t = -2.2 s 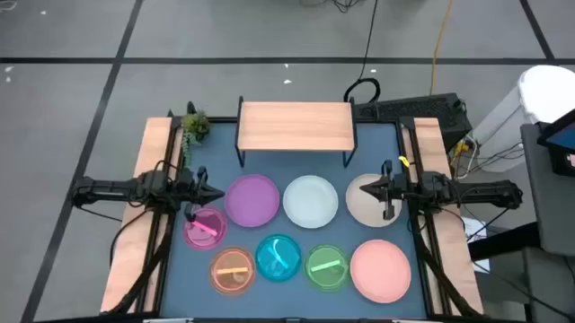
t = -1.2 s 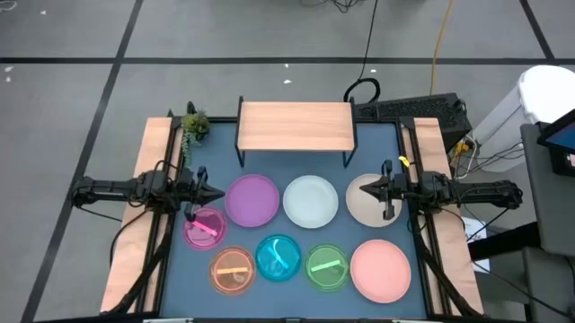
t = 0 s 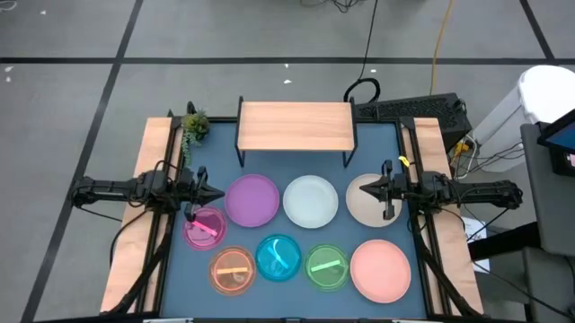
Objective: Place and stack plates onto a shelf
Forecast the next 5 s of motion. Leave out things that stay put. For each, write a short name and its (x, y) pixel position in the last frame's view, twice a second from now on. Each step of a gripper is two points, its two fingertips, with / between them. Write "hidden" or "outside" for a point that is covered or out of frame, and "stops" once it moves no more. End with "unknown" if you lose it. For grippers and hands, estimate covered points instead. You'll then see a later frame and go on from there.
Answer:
robot's left gripper: (224, 196)/(224, 196) (224, 196)/(224, 196) (224, 196)/(224, 196) (224, 196)/(224, 196) (224, 195)/(224, 195) (199, 169)/(199, 169) (211, 162)/(211, 162) (240, 172)/(240, 173) (249, 183)/(249, 183) (245, 188)/(245, 189) (244, 189)/(244, 189)
robot's right gripper: (359, 188)/(359, 188) (360, 186)/(360, 186) (359, 183)/(359, 183) (351, 179)/(351, 179) (346, 181)/(346, 181) (355, 174)/(355, 174) (349, 181)/(349, 181) (365, 193)/(365, 193) (375, 210)/(377, 206) (374, 223)/(377, 214) (377, 235)/(379, 227)

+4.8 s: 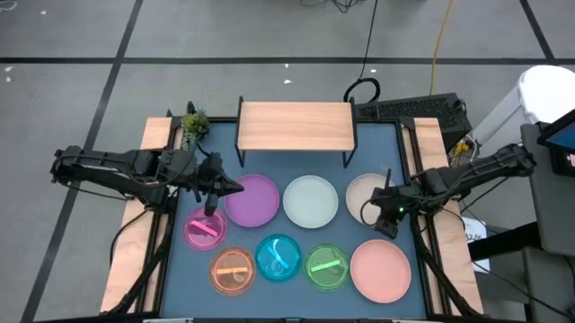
beige plate: (373, 200) (373, 200) (373, 200) (373, 200) (371, 196) (366, 198) (363, 198) (364, 203) (352, 178) (337, 145) (323, 112)
robot's right gripper: (374, 230)/(377, 222) (379, 223)/(380, 214) (370, 230)/(367, 221) (368, 229)/(367, 221) (367, 222)/(367, 221) (365, 221)/(365, 221) (363, 216)/(363, 216) (358, 226)/(358, 226) (349, 217)/(349, 217) (338, 188)/(338, 188) (320, 143)/(320, 143)

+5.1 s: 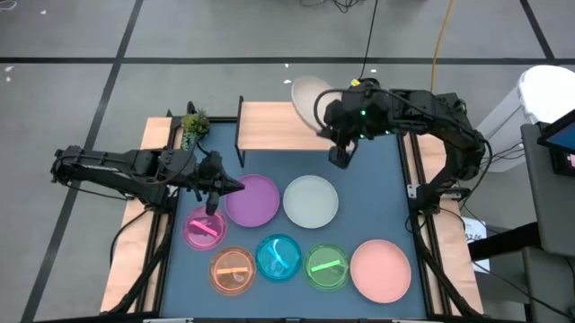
beige plate: (320, 106) (303, 93) (296, 100) (303, 109) (316, 115) (324, 119) stops
robot's left gripper: (245, 187)/(245, 187) (245, 184)/(245, 184) (245, 184)/(245, 184) (245, 184)/(245, 184) (245, 184)/(245, 184) (245, 184)/(245, 184) (245, 184)/(245, 184) (245, 186)/(245, 186) (242, 195)/(242, 195) (228, 216)/(229, 220) (222, 244)/(227, 246)
robot's right gripper: (318, 134)/(318, 134) (301, 121)/(301, 121) (296, 125)/(296, 125) (304, 142)/(304, 142) (315, 145)/(315, 145) (320, 145)/(320, 145) (320, 145)/(320, 145) (320, 143)/(322, 137) (318, 141)/(322, 133) (322, 150)/(326, 142) (323, 162)/(327, 153)

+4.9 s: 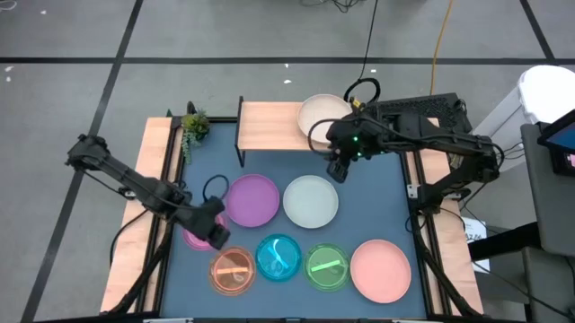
translucent orange plate: (232, 270) (232, 270) (232, 270) (232, 270) (232, 270) (232, 270) (232, 270) (235, 272) (239, 274) (242, 281) (250, 267)
robot's left gripper: (223, 239)/(227, 242) (214, 257)/(220, 260) (208, 263)/(215, 264) (201, 264)/(212, 266) (207, 264)/(214, 265) (207, 264)/(214, 265) (212, 266)/(219, 266) (215, 264)/(217, 264) (219, 269)/(219, 269) (222, 276)/(222, 276) (228, 267)/(228, 267)
robot's right gripper: (323, 158)/(327, 150) (326, 171)/(330, 161) (328, 171)/(331, 162) (330, 171)/(332, 161) (330, 171)/(332, 161) (327, 167)/(329, 157) (325, 163)/(327, 153) stops

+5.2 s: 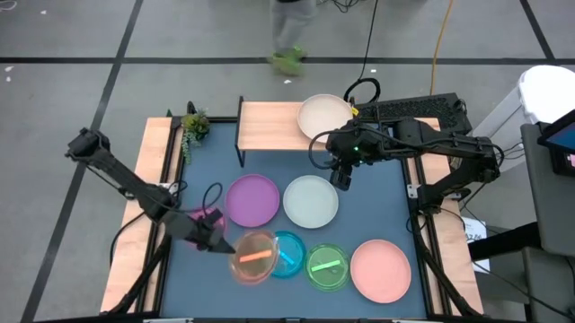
translucent orange plate: (254, 257) (268, 205) (268, 166) (268, 126) (267, 118) (265, 118) (266, 120) stops
robot's left gripper: (235, 253)/(235, 253) (251, 207)/(251, 207) (243, 155)/(243, 155) (245, 125)/(245, 125) (247, 122)/(247, 122) (244, 123)/(244, 123) (244, 123)/(246, 123) (244, 124)/(246, 123) (243, 123)/(249, 122) (237, 136)/(242, 137) (241, 166)/(246, 168)
robot's right gripper: (325, 163)/(328, 154) (324, 163)/(328, 155) (325, 162)/(329, 153) (327, 153)/(331, 144) (332, 154)/(337, 146) (334, 151)/(340, 143) (334, 151)/(340, 143) (334, 151)/(340, 143) (334, 152)/(339, 143) (334, 163)/(338, 155) (336, 186)/(341, 179)

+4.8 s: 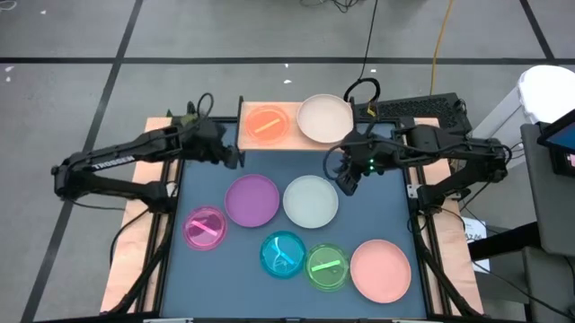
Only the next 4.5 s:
salmon pink plate: (380, 271) (380, 271) (380, 271) (380, 271) (380, 271) (380, 271) (380, 271) (369, 260) (356, 247) (342, 233)
robot's left gripper: (239, 155)/(244, 157) (239, 182)/(244, 185) (235, 197)/(240, 201) (236, 209)/(240, 213) (236, 208)/(240, 213) (237, 207)/(240, 212) stops
robot's right gripper: (334, 170)/(339, 163) (336, 208)/(342, 204) (353, 228)/(357, 222) (372, 242)/(373, 235) (379, 245)/(379, 240) (376, 244)/(375, 238) (376, 243)/(376, 241) (379, 245)/(379, 245) (378, 242)/(378, 242) (361, 215)/(361, 215)

